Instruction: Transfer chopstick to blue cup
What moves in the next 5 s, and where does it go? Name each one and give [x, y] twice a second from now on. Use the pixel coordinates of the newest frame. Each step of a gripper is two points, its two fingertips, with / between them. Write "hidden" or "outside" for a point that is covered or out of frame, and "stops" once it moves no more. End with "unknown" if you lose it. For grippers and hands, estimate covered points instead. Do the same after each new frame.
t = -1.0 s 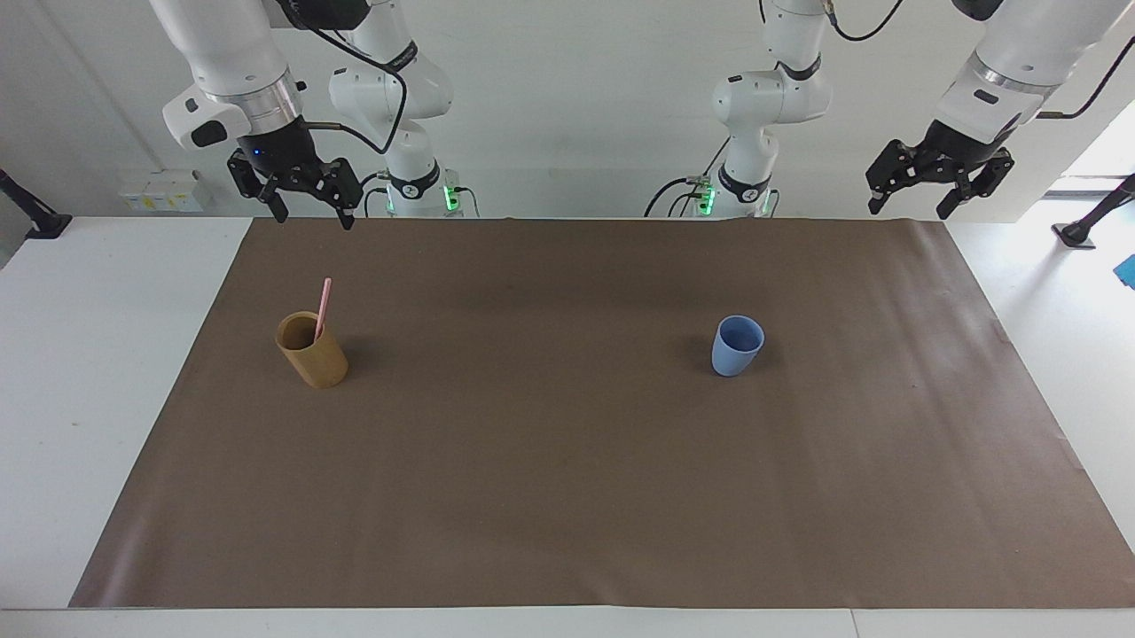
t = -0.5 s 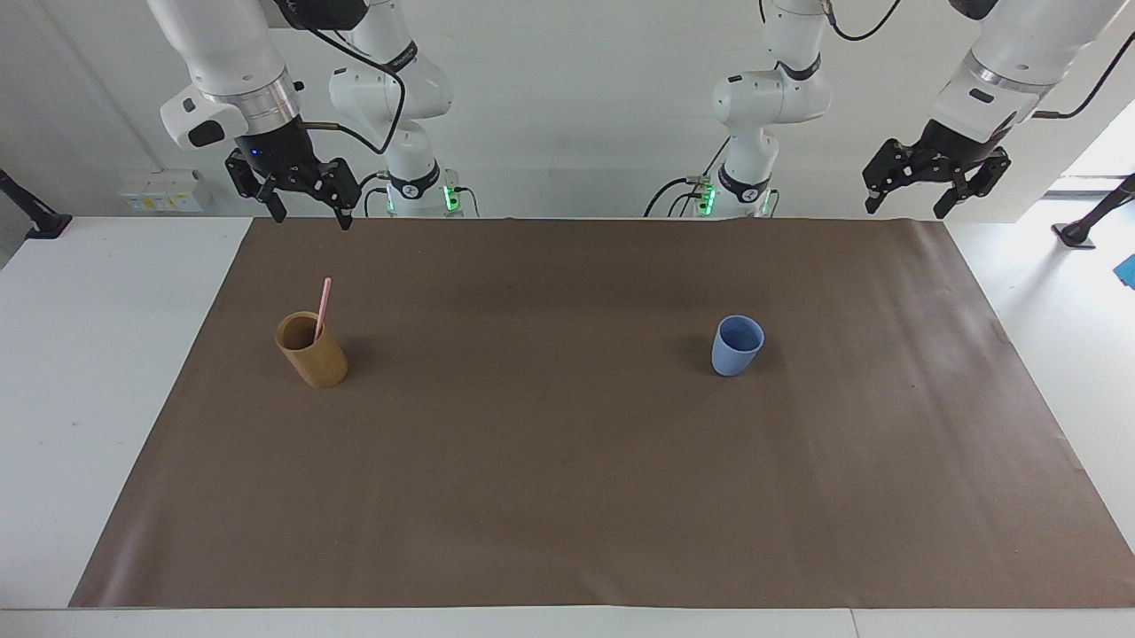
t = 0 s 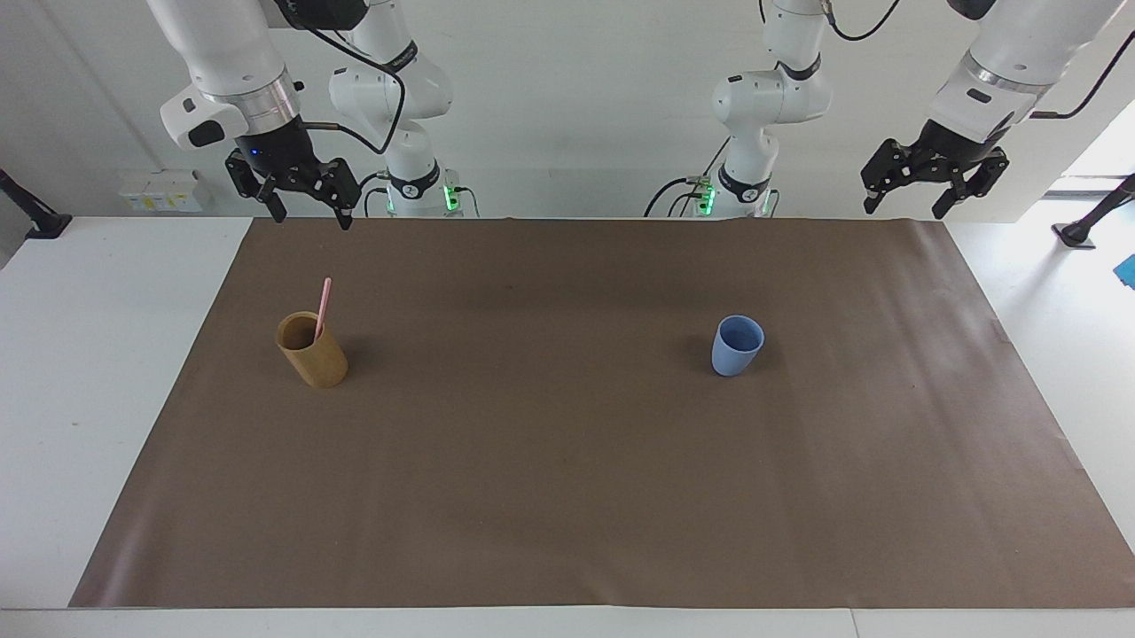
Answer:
pink chopstick: [319, 326] [319, 326] [319, 326] [319, 326] [319, 326] [319, 326] [319, 326] [319, 326] [319, 326] [318, 326] [293, 307]
blue cup: [736, 346] [736, 346] [736, 346] [736, 346] [736, 346] [736, 346] [736, 347] [697, 332] [584, 318] [530, 328] [527, 342]
robot's left gripper: [873, 209]/[937, 213] [859, 209]/[924, 214] [852, 221]/[915, 227] [797, 292]/[851, 292] [760, 327]/[809, 327] [740, 339]/[784, 340] [758, 349]/[760, 349] [725, 332]/[727, 332] [607, 317]/[610, 317] [549, 326]/[551, 326] [542, 338]/[548, 338]
robot's right gripper: [283, 218]/[344, 225] [284, 217]/[345, 224] [281, 225]/[343, 231] [290, 247]/[349, 253] [286, 279]/[346, 277] [290, 298]/[344, 293] [293, 289]/[335, 285] [317, 292]/[337, 290] [313, 293]/[331, 291] [315, 292]/[321, 292] [288, 268]/[294, 268]

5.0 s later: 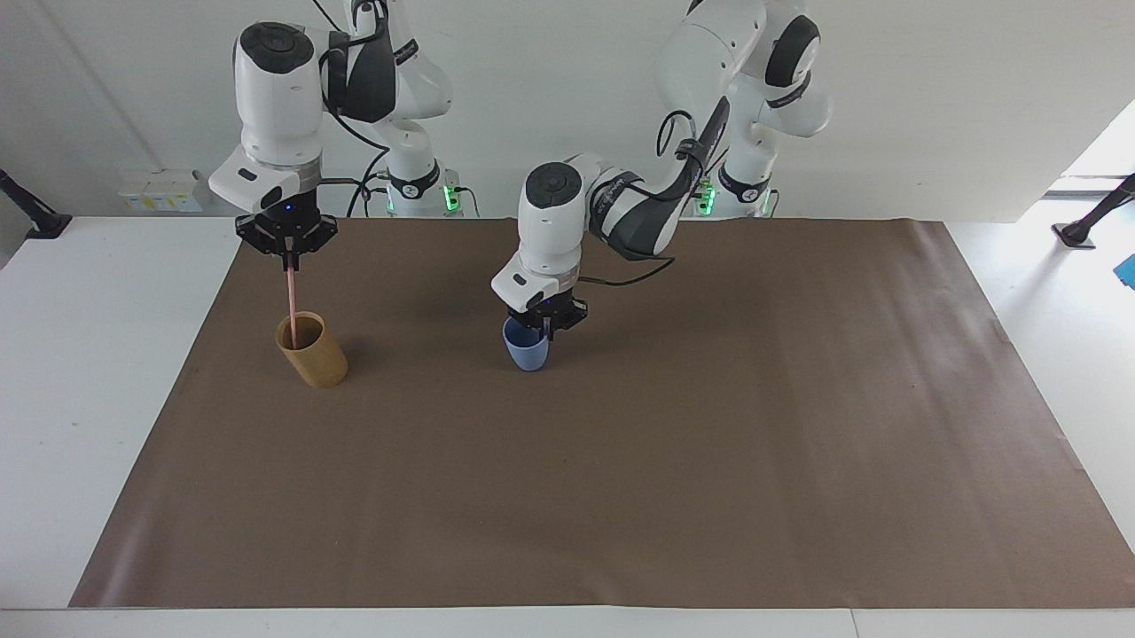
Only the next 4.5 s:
pink chopstick: [293, 307] [286, 279] [331, 275] [451, 276] [508, 281] [517, 302] stops
robot's left gripper: [542, 338]/[549, 338] [578, 346]/[627, 343] [693, 315]/[752, 310] [784, 294]/[846, 292] [856, 267]/[920, 271] [858, 216]/[923, 220] stops
robot's right gripper: [287, 267]/[293, 267] [272, 237]/[278, 237] [331, 231]/[337, 231] [440, 236]/[445, 236] [499, 228]/[504, 229] [502, 262]/[507, 262] [497, 275]/[521, 274] [452, 275]/[507, 272] [360, 264]/[418, 272] [314, 245]/[374, 254]

